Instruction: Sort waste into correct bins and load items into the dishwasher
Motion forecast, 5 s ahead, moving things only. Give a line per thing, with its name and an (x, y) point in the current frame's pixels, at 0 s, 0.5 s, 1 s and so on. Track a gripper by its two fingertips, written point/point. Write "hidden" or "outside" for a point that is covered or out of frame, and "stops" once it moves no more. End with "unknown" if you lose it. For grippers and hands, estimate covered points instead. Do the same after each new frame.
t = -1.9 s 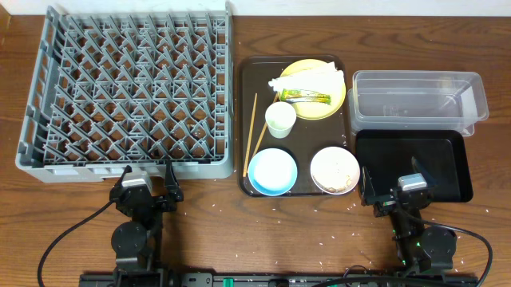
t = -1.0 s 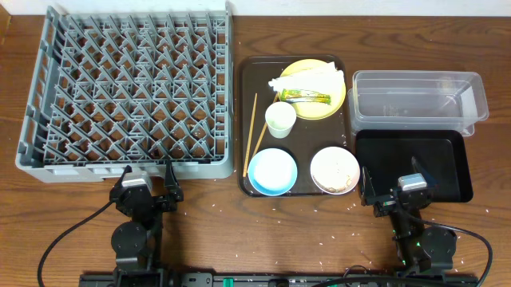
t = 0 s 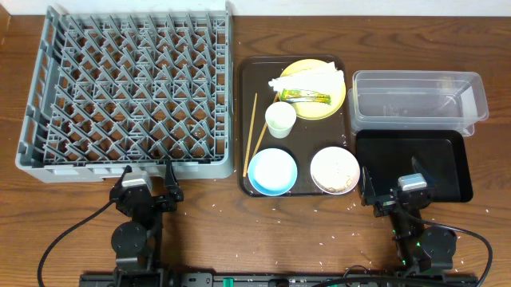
white paper napkin: (310, 79) (310, 79) (310, 79) (310, 79) (310, 79) (310, 79) (309, 79) (304, 81) hidden (304, 82) (374, 58)
green and yellow wrapper: (305, 96) (305, 96) (305, 96) (305, 96) (305, 96) (305, 96) (305, 96) (304, 97) (300, 96) (307, 87) (379, 67)
robot's right gripper: (365, 167)/(410, 159) (369, 162)/(416, 154) (370, 158)/(418, 146) (359, 117)/(402, 100) (331, 81)/(369, 68) (308, 58)/(340, 53) (300, 66)/(325, 88) (296, 73)/(317, 94) (308, 88)/(308, 89) (316, 73)/(316, 73) (419, 57)/(419, 57)

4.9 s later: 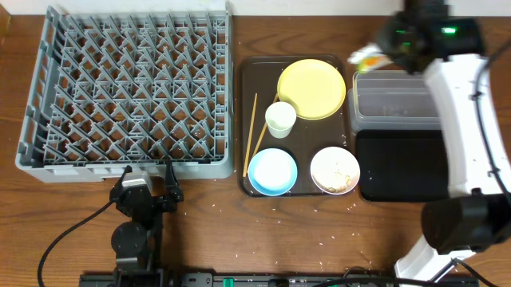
white paper napkin: (370, 53) (390, 80) (405, 102) stops
green and yellow wrapper: (375, 61) (396, 88) (412, 110) stops
robot's right gripper: (397, 48)/(397, 48) (429, 87)/(430, 88) (412, 78)/(426, 96) (346, 91)/(371, 99) (301, 125)/(330, 124) (307, 165)/(327, 163) (306, 165)/(322, 164) (308, 173)/(322, 172) (313, 183)/(324, 181) (315, 186)/(323, 183) (317, 190)/(324, 186)

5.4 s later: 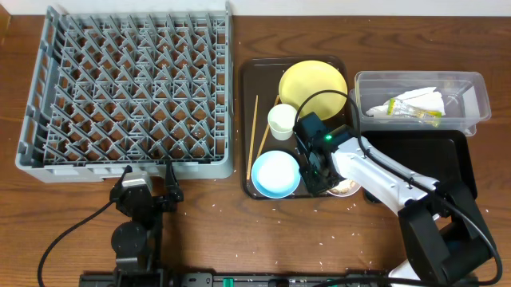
pale pink bowl: (339, 173) (338, 169) (359, 157) (399, 151) (410, 151) (418, 153) (428, 155) (435, 157) (437, 157) (438, 158) (386, 148)
rice leftovers: (340, 176) (339, 172) hidden hidden hidden hidden hidden (414, 181) stops
robot's right gripper: (320, 185)/(320, 185) (318, 180)/(318, 180) (337, 161)/(337, 161) (380, 148)/(380, 148) (397, 146)/(397, 146) (404, 151)/(404, 151) (423, 150)/(423, 150) (439, 152)/(439, 152) (443, 149)/(443, 149) (441, 148)/(441, 148) (378, 134)/(378, 134)

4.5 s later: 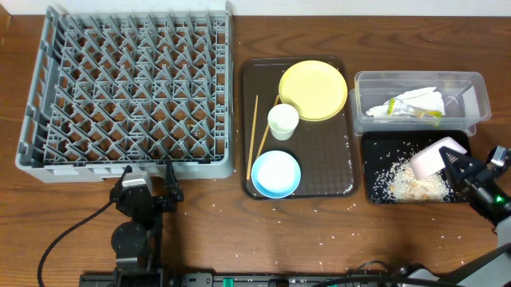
pale pink bowl: (438, 158) (386, 148) (343, 144) (332, 159) (330, 163) stops
white cup: (283, 121) (283, 121) (283, 121) (283, 121) (283, 121) (283, 121) (283, 121) (283, 123) (299, 97) (307, 73) (277, 78)
robot's left gripper: (129, 167)/(165, 161) (129, 167)/(165, 161) (129, 167)/(165, 161) (129, 167)/(165, 161) (129, 167)/(165, 161) (129, 167)/(165, 161) (129, 167)/(165, 161) (129, 167)/(165, 161) (134, 166)/(169, 159) (197, 91)/(221, 99) (231, 120)/(235, 109)
robot's right gripper: (441, 148)/(441, 148) (378, 134)/(378, 134) (314, 143)/(314, 143) (309, 164)/(309, 164) (302, 169)/(311, 167) (289, 130)/(303, 127) (285, 115)/(302, 114) (292, 127)/(292, 127) (303, 104)/(303, 104) (318, 69)/(318, 69) (272, 83)/(272, 83)

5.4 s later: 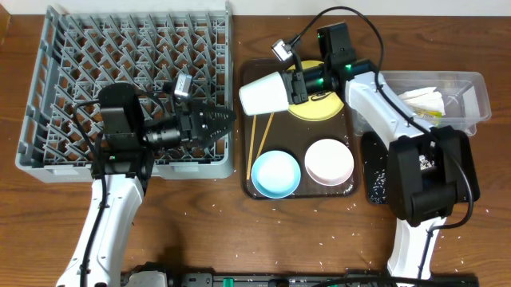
white cup: (264, 94) (247, 106) (236, 112) (236, 109) (235, 106) (232, 108) (228, 112) (225, 104) (206, 88) hidden hidden
robot's left gripper: (231, 121)/(236, 113) (226, 120)/(234, 108) (225, 118)/(233, 107) (227, 117)/(231, 109) (226, 116)/(231, 105) (225, 116)/(231, 104) (228, 116)/(231, 107) (221, 104)/(225, 96) (192, 89)/(196, 81) (172, 118)/(191, 105) (187, 134)/(211, 128)
robot's right gripper: (255, 96)/(255, 96) (238, 108)/(238, 108) (229, 114)/(229, 114) (229, 114)/(229, 114) (227, 109)/(227, 109) (223, 112)/(223, 112) (218, 116)/(218, 116) (234, 99)/(238, 98) (271, 83)/(296, 79) (302, 67)/(344, 54) (305, 74)/(348, 60)

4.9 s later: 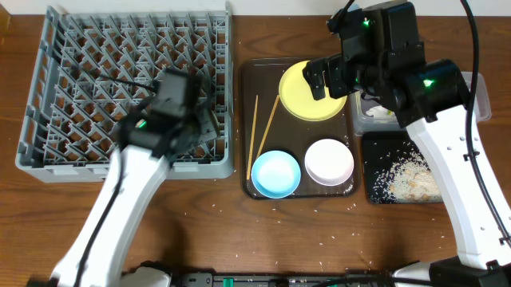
robot's left gripper: (183, 130)/(207, 122) (192, 148)/(214, 143) (192, 141)/(224, 136) (242, 139)/(272, 155) (253, 147)/(278, 164) (260, 159)/(267, 165) (261, 162)/(262, 163) (254, 140)/(255, 141) (243, 160)/(265, 163) (247, 172)/(268, 170) (259, 178)/(262, 177)
robot's right gripper: (305, 73)/(348, 59) (306, 76)/(348, 61) (306, 76)/(348, 61) (320, 75)/(363, 63) (324, 76)/(368, 66) stops

